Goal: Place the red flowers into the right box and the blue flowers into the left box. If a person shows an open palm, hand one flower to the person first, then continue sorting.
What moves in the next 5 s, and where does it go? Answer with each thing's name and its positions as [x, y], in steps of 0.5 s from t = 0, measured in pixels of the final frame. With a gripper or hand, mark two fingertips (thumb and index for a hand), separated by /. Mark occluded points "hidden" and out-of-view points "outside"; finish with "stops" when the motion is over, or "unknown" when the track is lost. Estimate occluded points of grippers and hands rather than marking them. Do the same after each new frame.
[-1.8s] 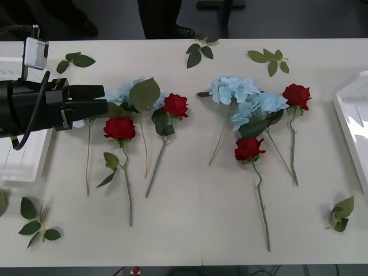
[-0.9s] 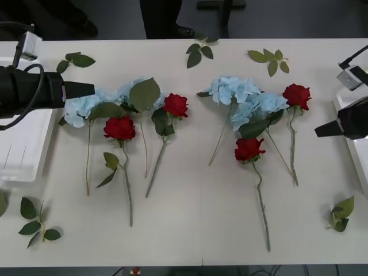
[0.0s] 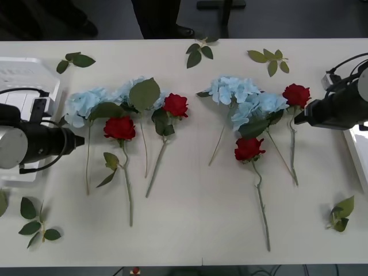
blue hydrangea: [90, 117] [90, 117] [91, 117] [88, 118] [52, 97] [10, 60] [7, 63] [8, 87] [10, 112] stops
red rose: [296, 113] [296, 113] [296, 113] [296, 113] [295, 112] [308, 95] [329, 71] hidden hidden [366, 103] [366, 103]
robot's left gripper: [82, 140]/[50, 141] [102, 129]/[73, 128] [109, 132]/[86, 129] [91, 136]/[90, 136] [53, 127]/[53, 127] [3, 74]/[3, 74] outside outside outside [3, 125]/outside [14, 106]/outside
robot's right gripper: [297, 121]/[327, 125] [282, 130]/[311, 132] [277, 133]/[305, 135] [277, 132]/[305, 134] [289, 133]/[294, 133] [301, 120]/[302, 120] [367, 82]/outside outside outside outside outside

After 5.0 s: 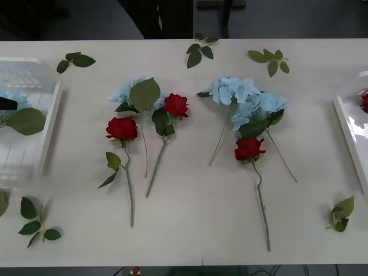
blue hydrangea: [262, 120] [262, 120] [262, 120] [262, 120] [263, 119] [279, 98] [312, 45] [297, 17] [251, 5] [251, 5] hidden
human hand: outside outside [221, 95]/[205, 119] [221, 96]/[204, 119] [218, 98]/[202, 120] [216, 99]/[199, 120] [214, 96]/[197, 117] [226, 72]/[218, 94] [248, 33]/[255, 56] [244, 37]/[251, 57] [240, 41]/[246, 61]
robot's left gripper: [14, 106]/outside [27, 106]/outside [26, 106]/outside [26, 106]/outside [26, 106]/outside [26, 106]/outside [26, 106]/outside [26, 106]/outside [26, 106]/outside [26, 105]/outside [22, 103]/outside
robot's right gripper: outside [306, 126]/[331, 115] [271, 136]/[297, 127] [266, 148]/[290, 138] [273, 148]/[286, 142] [283, 141]/[283, 141] [325, 101]/[325, 101] [285, 12]/[286, 11] outside outside [238, 2]/outside

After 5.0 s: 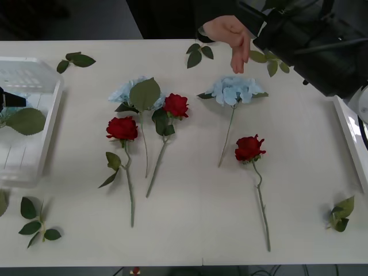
red rose with leaves: [122, 152] [122, 152] [122, 152] [122, 152] [123, 152] [128, 150] [133, 148] [133, 148] [131, 148] [124, 148] [112, 141]
red rose: [254, 167] [254, 167] [254, 167] [254, 167] [254, 167] [254, 167] [254, 167] [254, 167] [270, 155] [310, 125] [338, 108]
human hand: [240, 41]/[246, 61] [206, 12]/[192, 22] outside outside outside outside outside outside outside outside outside
robot's left gripper: [22, 103]/outside [22, 103]/outside [66, 99]/[40, 105] [103, 119]/[72, 123] [122, 141]/[91, 140] [123, 148]/[93, 145] [129, 139]/[99, 136] [129, 141]/[98, 138] [143, 136]/[114, 133] [136, 140]/[112, 138] [121, 139]/[121, 139]
robot's right gripper: [238, 2]/outside [267, 72]/[292, 56] [288, 143]/[310, 131] [288, 173]/[320, 169] [261, 174]/[293, 171] [248, 175]/[279, 172] [247, 182]/[277, 178] [246, 181]/[271, 178] [257, 182]/[258, 182] [294, 167]/[294, 167] outside

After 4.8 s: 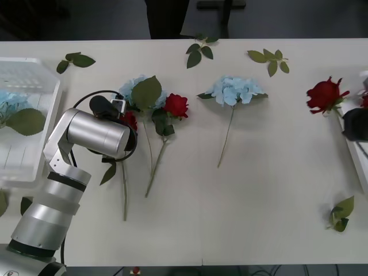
red rose with leaves: [120, 148] [100, 129] [80, 110] [99, 74] [174, 54] [216, 51] [220, 52] [220, 52] [221, 52] [237, 49] [285, 44]
red rose: [333, 108] [345, 110] [357, 112] [362, 124] [362, 124] [362, 124] hidden hidden hidden hidden [362, 124]
robot's left gripper: [126, 139]/[118, 138] [114, 137]/[113, 137] [81, 118]/[80, 118] [96, 59]/[96, 59] [192, 40]/[192, 39] [231, 36]/[231, 36] [231, 37]/[231, 37] [231, 37]/[231, 37] [231, 36]/[231, 36] [229, 48]/[209, 51] [157, 89]/[138, 88]
robot's right gripper: [348, 133]/[348, 133] outside outside outside [342, 99]/[351, 97] [276, 105]/[278, 105] [237, 114]/[240, 113] [221, 114]/[223, 114] [217, 116]/[217, 116] [222, 110]/[222, 110] [317, 95]/[318, 95]

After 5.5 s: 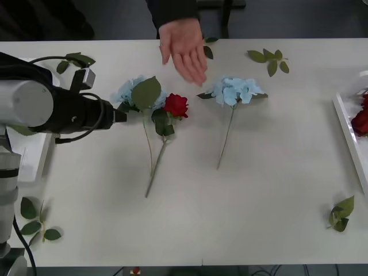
red rose with leaves: hidden hidden [352, 10] [315, 5] [300, 5] [299, 5] [296, 3] hidden hidden hidden hidden
human hand: [164, 63]/[190, 81] [166, 84]/[190, 101] [168, 104]/[190, 120] [204, 86]/[213, 103] [259, 21]/[266, 42] [299, 1]/[312, 3] [297, 1]/[311, 3] outside outside outside outside
robot's left gripper: [124, 118]/[95, 121] [133, 116]/[102, 124] [134, 116]/[104, 124] [134, 116]/[104, 124] [134, 116]/[105, 123] [134, 116]/[105, 123] [135, 116]/[105, 123] [135, 116]/[105, 123] [135, 116]/[105, 123] [142, 110]/[112, 116] [158, 107]/[130, 112]
robot's right gripper: outside outside [362, 48]/[362, 48] [285, 16]/[286, 15] [273, 20]/[273, 20] [270, 21]/[276, 18] [257, 27]/[287, 13] [256, 28]/[286, 14] [258, 72]/[280, 59] [271, 102]/[300, 103] [242, 120]/[273, 122]

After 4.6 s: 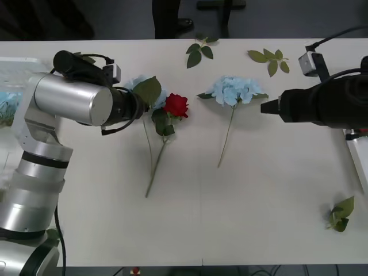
blue hydrangea: [141, 103] [141, 103] [143, 104] [128, 89] hidden hidden hidden [2, 104] stops
blue hydrangea: [233, 99] [233, 99] [233, 99] [233, 99] [239, 89] [248, 71] [257, 52] [236, 30] [212, 27] [208, 29] [208, 29]
robot's left gripper: [146, 108]/[116, 113] [160, 112]/[132, 116] [150, 119]/[145, 119] [136, 112]/[136, 112] [46, 76]/[46, 76] outside outside outside [24, 77]/outside [123, 99]/[115, 91] [177, 149]/[183, 127]
robot's right gripper: [264, 107]/[294, 107] [235, 118]/[266, 123] [225, 123]/[254, 127] [221, 129]/[250, 132] [227, 128]/[239, 129] [233, 129]/[233, 129] [255, 95]/[256, 95] [227, 75]/[227, 76] [205, 86]/[205, 86] stops

